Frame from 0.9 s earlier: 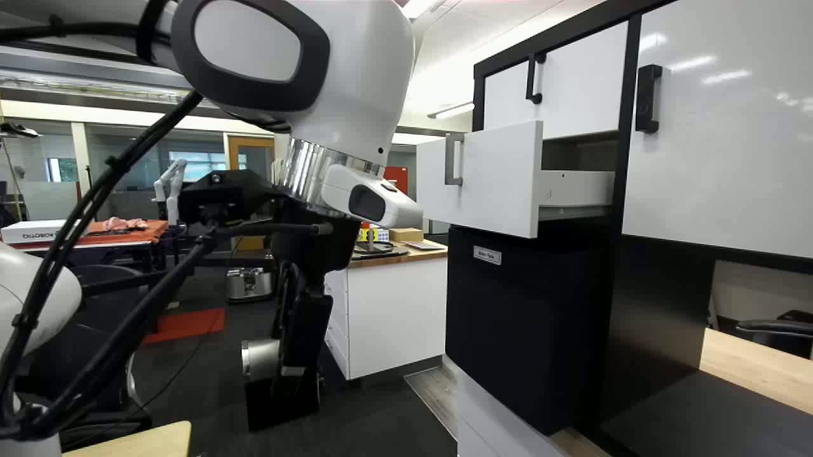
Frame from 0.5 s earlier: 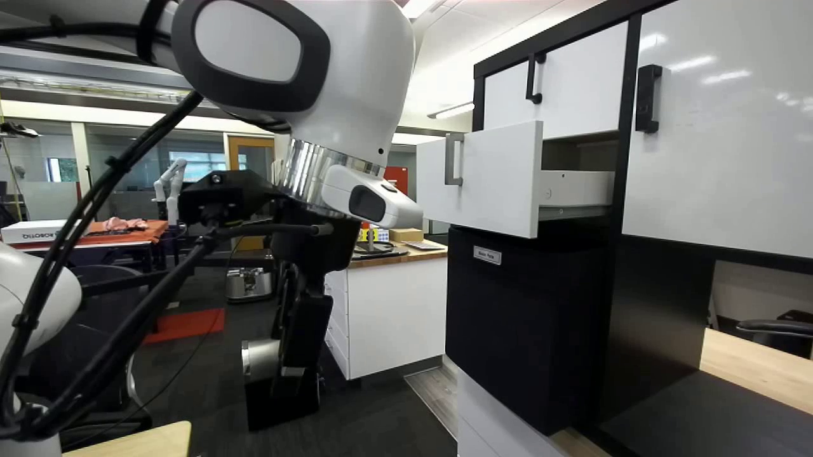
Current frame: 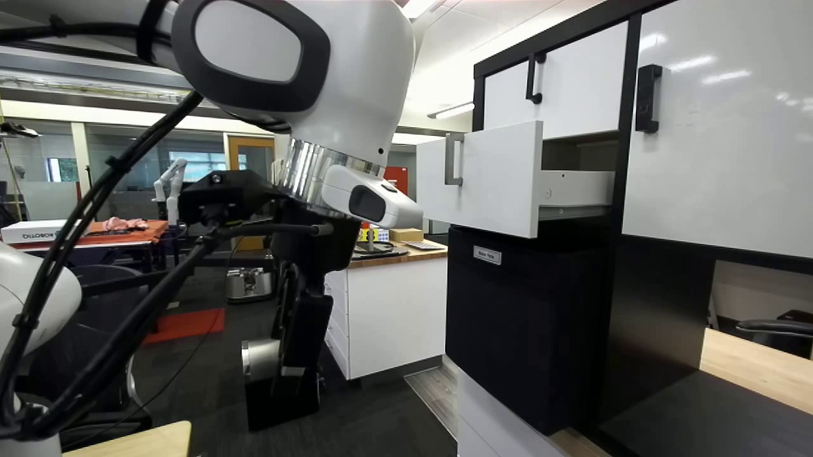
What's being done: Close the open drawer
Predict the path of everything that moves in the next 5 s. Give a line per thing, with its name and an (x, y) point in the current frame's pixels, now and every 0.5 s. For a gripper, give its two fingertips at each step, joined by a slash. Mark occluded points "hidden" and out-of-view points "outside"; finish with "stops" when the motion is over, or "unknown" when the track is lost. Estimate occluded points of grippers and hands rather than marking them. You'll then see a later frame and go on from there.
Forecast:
black robot gripper: (287, 396)/(276, 355) (303, 379)/(289, 340) (342, 322)/(321, 291) (376, 264)/(353, 251) (399, 221)/(377, 217) (417, 188)/(392, 187) (431, 181)/(407, 181) (443, 181)/(422, 181) (456, 180)/(438, 180) (457, 180)/(445, 181) (471, 180)/(459, 182)

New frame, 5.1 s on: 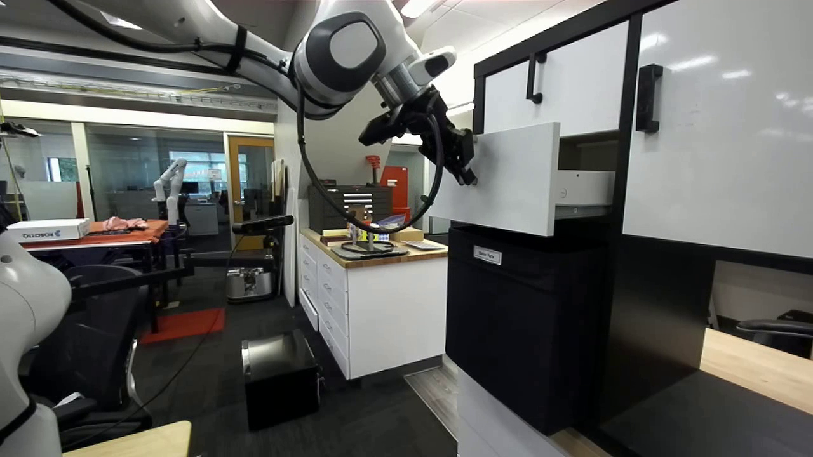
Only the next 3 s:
white drawer with gray handle: (511, 179) (531, 179) (545, 180) stops
black robot gripper: (473, 180)/(461, 182) (501, 180)/(489, 182) (523, 182)/(512, 182) (531, 184)/(520, 184) (529, 189)/(516, 189) (506, 208)/(481, 207) (460, 208)/(428, 209)

